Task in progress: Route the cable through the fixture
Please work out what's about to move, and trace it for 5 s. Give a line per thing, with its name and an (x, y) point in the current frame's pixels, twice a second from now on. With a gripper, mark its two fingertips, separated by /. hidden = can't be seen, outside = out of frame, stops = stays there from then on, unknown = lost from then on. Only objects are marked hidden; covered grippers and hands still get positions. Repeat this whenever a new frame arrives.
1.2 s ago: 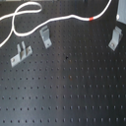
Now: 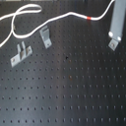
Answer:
white cable: (50, 20) (50, 20) (51, 19) (52, 19) (52, 19) (52, 18) (53, 18) stops
robot gripper: outside (123, 10)/(124, 8) (119, 17)/(121, 15) (116, 18)/(118, 16) (114, 22)/(117, 19) (112, 24)/(115, 22) (108, 25)/(111, 23) (105, 26)/(107, 24) (109, 27)/(111, 25) (109, 30)/(111, 28) (104, 32)/(107, 30)

